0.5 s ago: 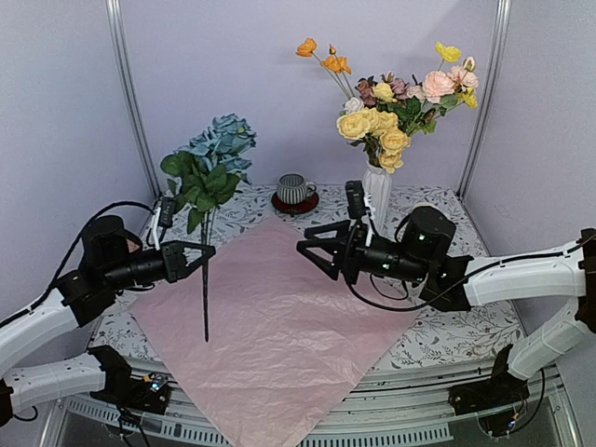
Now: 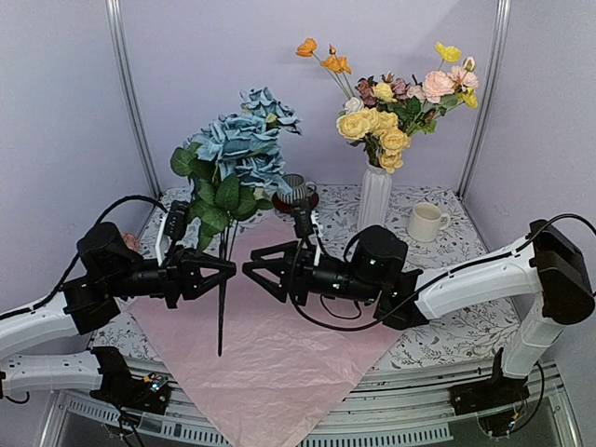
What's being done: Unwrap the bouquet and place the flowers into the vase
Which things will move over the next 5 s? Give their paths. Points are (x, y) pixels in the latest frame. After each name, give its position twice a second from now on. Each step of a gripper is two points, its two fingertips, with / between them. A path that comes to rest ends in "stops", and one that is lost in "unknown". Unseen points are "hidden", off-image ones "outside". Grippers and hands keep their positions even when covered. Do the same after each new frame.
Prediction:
blue rose bunch: (236, 170) (239, 176) (243, 181) (298, 173) (436, 145) (514, 134) (517, 122) (516, 113) (500, 110) (478, 108) (455, 101)
robot's left gripper: (234, 267)/(234, 268) (234, 272)/(233, 273) (241, 281)/(240, 282) (240, 262)/(237, 292) (228, 258)/(230, 286) (229, 258)/(233, 285) (229, 257)/(234, 283) (230, 254)/(238, 277) stops
robot's right gripper: (244, 268)/(251, 256) (230, 266)/(233, 251) (225, 263)/(227, 257) (257, 264)/(258, 264) (403, 178)/(403, 178) (476, 164)/(477, 164) (479, 143)/(480, 143) (470, 124)/(471, 125) (456, 126)/(456, 126) (438, 127)/(438, 127) (419, 131)/(419, 131)

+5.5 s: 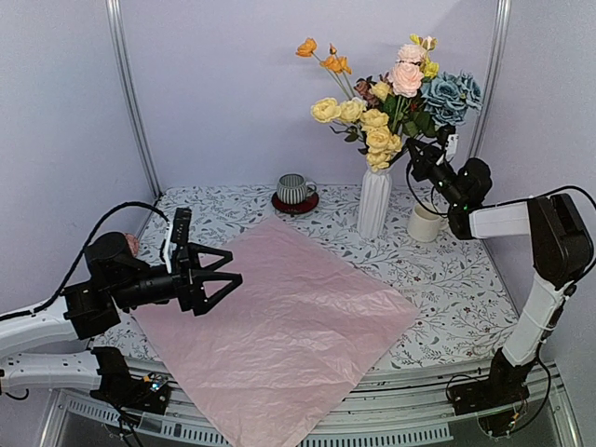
blue rose bunch: (442, 108) (431, 111) (430, 117) (430, 121) stops
robot's left gripper: (232, 256)/(241, 278) (238, 259)/(249, 281) (239, 259)/(250, 281) (238, 259)/(250, 281) (232, 254)/(244, 275) (219, 253)/(238, 269) (201, 260)/(225, 276) (153, 234)/(186, 236) (134, 230)/(169, 231) (141, 230)/(173, 233) (141, 228)/(171, 232)
robot's right gripper: (408, 141)/(409, 141) (401, 146)/(401, 146) (392, 153)/(394, 153) (388, 162)/(393, 162) (394, 174)/(409, 177) (415, 224)/(432, 226) (440, 231)/(464, 226) (453, 234)/(487, 228) (451, 237)/(482, 235) (453, 227)/(483, 226) (453, 227)/(483, 226)

